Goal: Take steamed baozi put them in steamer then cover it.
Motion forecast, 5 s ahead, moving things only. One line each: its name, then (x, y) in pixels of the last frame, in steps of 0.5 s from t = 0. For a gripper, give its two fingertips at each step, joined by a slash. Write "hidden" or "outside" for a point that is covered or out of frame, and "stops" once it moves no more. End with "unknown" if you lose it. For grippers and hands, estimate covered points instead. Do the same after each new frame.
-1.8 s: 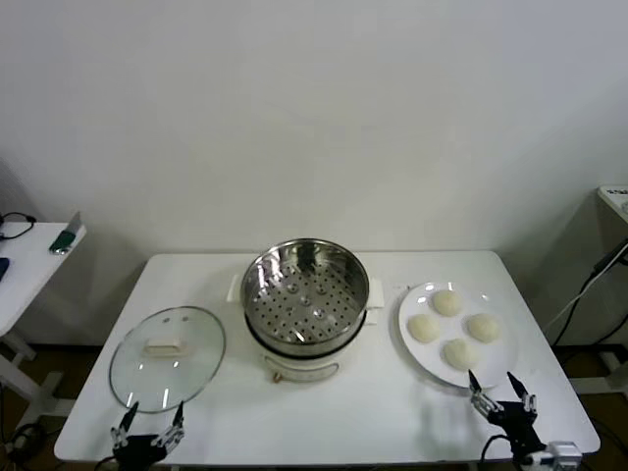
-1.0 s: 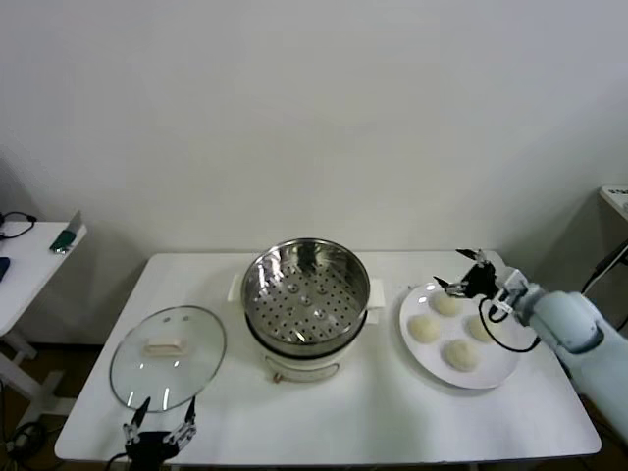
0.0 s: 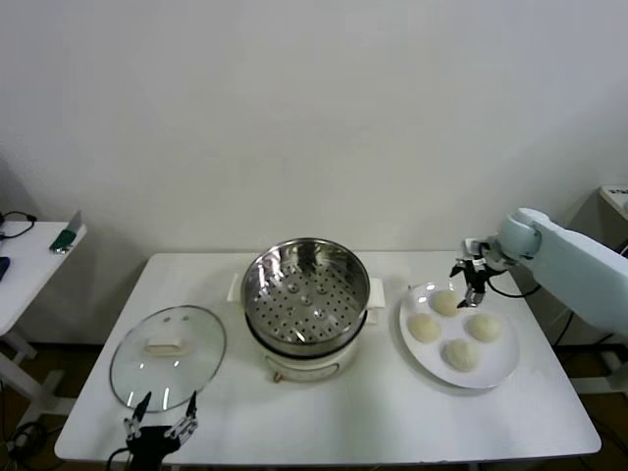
white baozi: (446, 302) (446, 302) (444, 303) (449, 291) (398, 268) (335, 243) (325, 254) (316, 264) (307, 274) stops
robot's left gripper: (149, 392)/(193, 390) (149, 395)/(193, 393) (150, 396)/(194, 394) (153, 397)/(197, 396) (149, 391)/(193, 389) (147, 389)/(192, 387) (147, 386)/(192, 384) (146, 383)/(191, 381) (147, 381)/(192, 379) (151, 374)/(195, 372) (147, 373)/(192, 372)
robot's right gripper: (456, 281)/(462, 311) (452, 286)/(456, 315) (449, 290)/(451, 317) (447, 276)/(453, 302) (383, 210)/(404, 236) (314, 251)/(346, 262) (298, 266)/(329, 271) (293, 272)/(325, 276) (305, 250)/(340, 259) (404, 240)/(426, 271) (439, 295)/(450, 329)

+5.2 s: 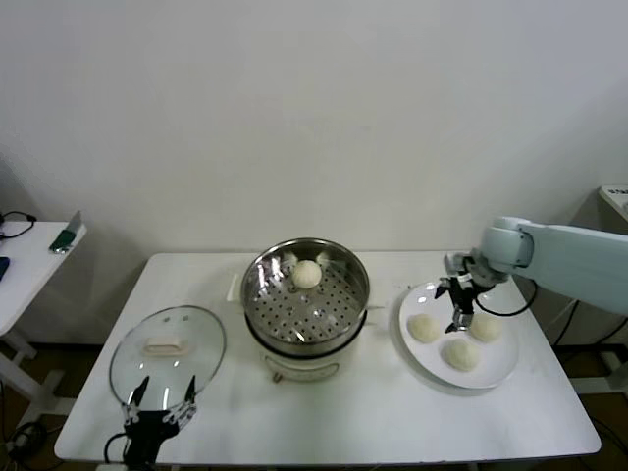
white baozi: (423, 328) (423, 328) (422, 327) (426, 311) (399, 246) (325, 267) (280, 281) (279, 287) (277, 293) stops
robot's left gripper: (147, 376)/(192, 374) (146, 378)/(191, 377) (145, 377)/(190, 376) (145, 375)/(190, 373) (145, 370)/(190, 369) (143, 371)/(189, 369) (143, 371)/(189, 370) (143, 369)/(189, 367) (147, 365)/(192, 363) stops
robot's right gripper: (439, 304)/(447, 337) (431, 311)/(435, 344) (427, 313)/(430, 341) (430, 297)/(434, 320) (385, 232)/(389, 258) (301, 250)/(303, 278) (283, 276)/(285, 303) (281, 275)/(284, 309) (321, 254)/(328, 289) (438, 281)/(450, 318) (464, 325)/(476, 361)

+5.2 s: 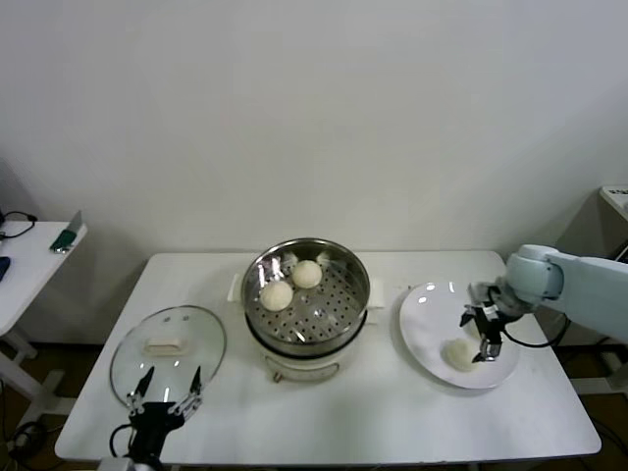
white baozi: (461, 354) (461, 354) (460, 348) (454, 323) (379, 255) (324, 293) (307, 321) (303, 327) stops
robot's right gripper: (466, 329)/(476, 365) (466, 339)/(474, 374) (464, 339)/(470, 367) (452, 300)/(465, 327) (359, 247)/(386, 267) (304, 295)/(337, 303) (293, 324)/(325, 327) (286, 316)/(326, 321) (353, 260)/(389, 281) (463, 274)/(486, 306) (492, 302)/(506, 335)

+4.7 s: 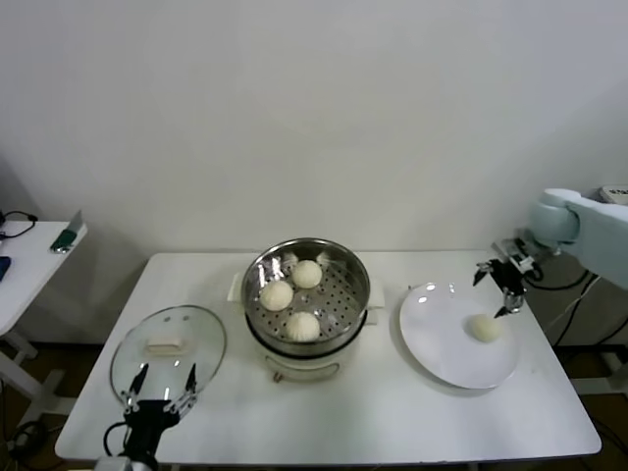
white baozi: (484, 328) (484, 328) (484, 326) (482, 315) (461, 283) (397, 246) (349, 272) (335, 292) (336, 297) stops
robot's left gripper: (146, 364)/(192, 363) (146, 366)/(192, 366) (146, 368)/(192, 367) (146, 366)/(192, 366) (146, 362)/(192, 362) (145, 357)/(191, 357) (140, 357)/(187, 357) (141, 358)/(187, 358) (140, 358)/(186, 357) (137, 355)/(184, 355) (126, 347)/(175, 352)
robot's right gripper: (481, 288)/(500, 321) (491, 308)/(504, 341) (486, 310)/(495, 340) (487, 313)/(494, 337) (465, 269)/(474, 293) (386, 225)/(396, 252) (334, 259)/(343, 285) (338, 279)/(348, 305) (335, 269)/(347, 302) (336, 209)/(334, 244) (433, 185)/(408, 210)

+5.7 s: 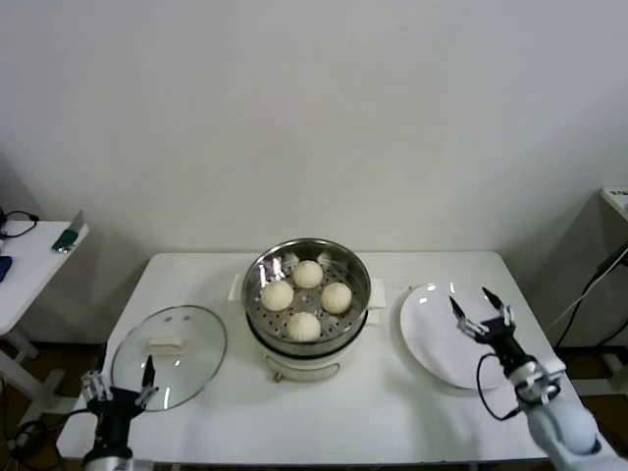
glass lid with white handle: (168, 358) (168, 358) (168, 358) (168, 358) (168, 358) (153, 346) (165, 316) (210, 285) (290, 280) (317, 286) (308, 290)
robot's left gripper: (105, 343)/(150, 355) (137, 340)/(159, 358) (151, 334)/(163, 353) (150, 325)/(158, 342) (154, 330)/(157, 336) (145, 325)/(146, 327) (120, 284)/(121, 286) (183, 252)/(184, 254) (274, 245)/(275, 248) (302, 252)/(303, 254) (295, 255)/(296, 258)
robot's right gripper: (484, 290)/(451, 298) (485, 337)/(450, 341) (486, 345)/(448, 349) (487, 346)/(449, 349) (485, 345)/(447, 347) (485, 344)/(446, 346) (488, 348)/(449, 350) (480, 352)/(441, 355) (478, 355)/(439, 359) (484, 354)/(445, 356) (487, 353)/(448, 356)

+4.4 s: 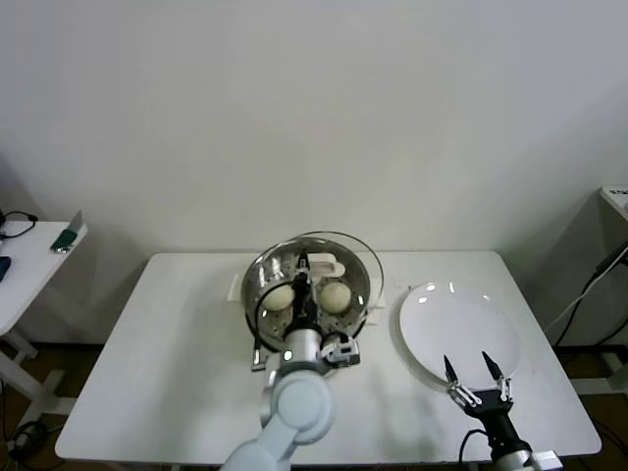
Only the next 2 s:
glass lid with white handle: (319, 286) (308, 289) stops
robot's left gripper: (302, 249)/(302, 252) (297, 255)/(298, 258) (293, 257)/(294, 260) (295, 254)/(299, 269) (239, 270)/(267, 295)

